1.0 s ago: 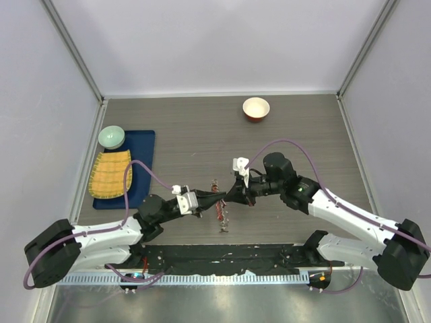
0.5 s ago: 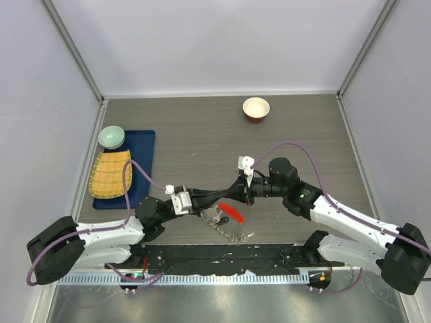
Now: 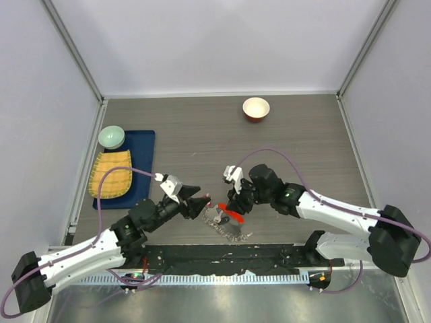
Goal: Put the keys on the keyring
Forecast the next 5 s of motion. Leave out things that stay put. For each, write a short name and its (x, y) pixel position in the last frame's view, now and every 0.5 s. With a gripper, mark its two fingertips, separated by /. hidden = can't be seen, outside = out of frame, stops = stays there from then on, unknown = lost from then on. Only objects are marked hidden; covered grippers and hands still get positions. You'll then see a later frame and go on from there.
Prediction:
red-handled metal keyring holder: (224, 221) (226, 222) (231, 211) (236, 203) (239, 199) (239, 199) (238, 199) (238, 199) (238, 199) (228, 200) (228, 201)
key with red tag: (208, 200) (207, 201) (207, 195) (210, 186) (211, 180) (211, 180) (211, 180) (211, 180) (211, 180) hidden hidden
small silver key: (247, 236) (247, 236) (247, 232) (246, 228) (246, 225) (246, 225) (246, 225) (246, 225) (246, 225) (241, 221) (241, 220)
robot's left gripper: (201, 189)/(210, 198) (198, 218)/(208, 222) (203, 214)/(212, 216) (218, 208)/(230, 212) (225, 199)/(232, 201) (226, 196)/(232, 198) (227, 196)/(231, 198) (227, 197)/(230, 198) (227, 197)/(227, 197) (215, 197)/(215, 197) (217, 197)/(217, 197)
robot's right gripper: (227, 208)/(229, 202) (223, 216)/(227, 210) (224, 196)/(229, 191) (237, 179)/(247, 176) (252, 170)/(271, 171) (253, 171)/(272, 172) (252, 172)/(271, 173) (251, 172)/(269, 173) (247, 173)/(264, 173) (236, 178)/(248, 174) (223, 193)/(228, 186)

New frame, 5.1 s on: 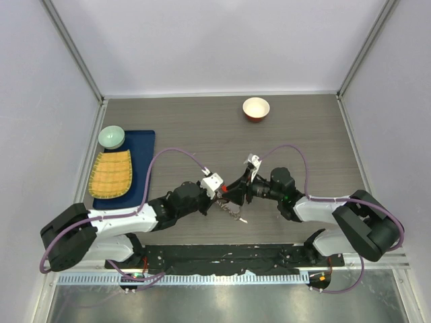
red-handled metal keyring holder: (228, 201) (229, 201) (229, 201) (226, 203) (225, 201) (234, 191) (236, 182) stops
small silver key: (242, 219) (243, 219) (244, 219) (242, 218) (240, 218) (239, 212) (242, 203) stops
robot's left gripper: (217, 197)/(217, 197) (219, 199)/(219, 199) (220, 200)/(220, 200) (217, 198)/(217, 198) (215, 197)/(215, 197) (229, 178)/(229, 178) (209, 171)/(223, 178) (156, 164)/(175, 154) (119, 156)/(137, 140) (105, 165)/(130, 155) unknown
robot's right gripper: (222, 195)/(226, 188) (221, 200)/(224, 193) (222, 198)/(222, 197) (223, 195)/(223, 195) (226, 192)/(227, 191) (245, 174)/(260, 170) (252, 171)/(274, 171) (257, 147)/(278, 150) (305, 130)/(330, 140) (330, 141)/(359, 152) unknown

